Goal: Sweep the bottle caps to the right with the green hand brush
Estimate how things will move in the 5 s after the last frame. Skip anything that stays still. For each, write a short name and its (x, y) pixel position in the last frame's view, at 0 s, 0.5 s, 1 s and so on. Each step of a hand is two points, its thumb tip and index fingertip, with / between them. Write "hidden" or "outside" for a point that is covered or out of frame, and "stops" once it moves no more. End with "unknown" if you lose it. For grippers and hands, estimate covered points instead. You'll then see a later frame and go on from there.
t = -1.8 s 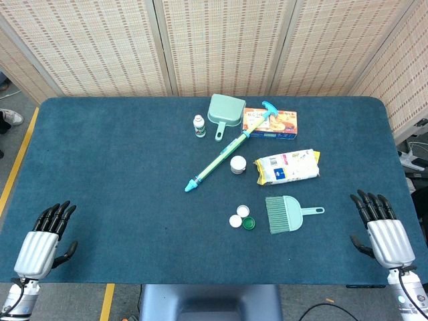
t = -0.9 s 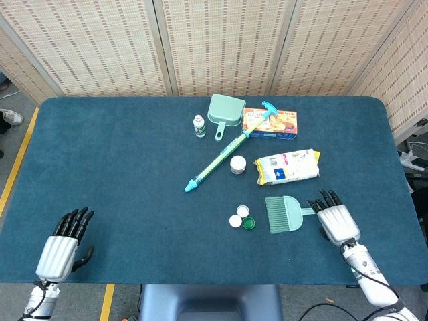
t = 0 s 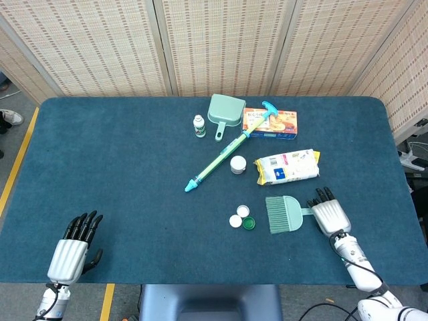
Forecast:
green hand brush: (292, 214) (292, 214) (293, 215) (294, 219) (294, 216) (288, 208) (267, 205) (244, 212) (240, 215) (245, 214) (249, 214)
right robot hand: (317, 218)/(308, 203) (316, 218)/(306, 203) (315, 218)/(306, 205) (315, 219)/(306, 205) (315, 218)/(307, 204) (312, 207)/(302, 193) (285, 199)/(275, 187) (260, 201)/(249, 188) (256, 204)/(245, 190) (260, 205)/(249, 190) (262, 206)/(252, 191)

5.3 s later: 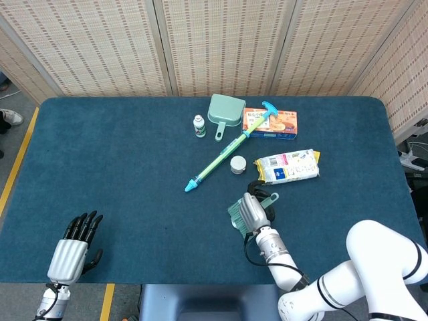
green hand brush: (251, 214) (269, 213) (296, 213) (330, 211) (326, 197) (267, 210) (250, 209) (262, 207) (287, 205) (325, 201) (331, 196)
white bottle cap, open side up: hidden hidden (273, 201) (302, 197) (292, 195) (292, 195) (292, 195) (292, 195) hidden (312, 187) hidden
white bottle cap, flat top: (237, 221) (249, 222) (251, 217) (251, 217) (251, 217) (251, 217) hidden hidden hidden (301, 208) (317, 206)
right robot hand: (265, 207)/(255, 192) (283, 205)/(274, 191) (314, 204)/(305, 189) (348, 203)/(340, 187) (344, 189)/(334, 178) (281, 200)/(269, 187) (267, 199)/(256, 185) (278, 199)/(269, 185) (304, 197)/(295, 182) (341, 194)/(333, 179) (350, 192)/(340, 178)

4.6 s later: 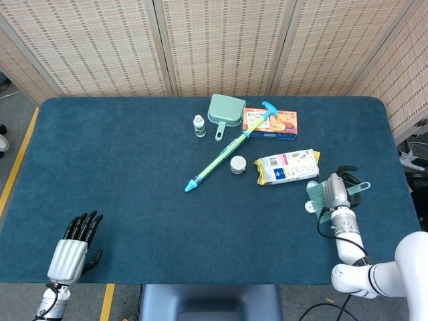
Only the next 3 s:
green hand brush: (335, 200) (330, 195) (312, 198) (276, 218) (276, 222) stops
white bottle cap, flat top: (311, 207) (319, 206) (326, 205) stops
right robot hand: (352, 194)/(343, 179) (349, 191)/(339, 178) (333, 196)/(322, 185) (298, 217)/(288, 204) (297, 223)/(287, 206) (311, 224)/(302, 196) (346, 227)/(346, 189)

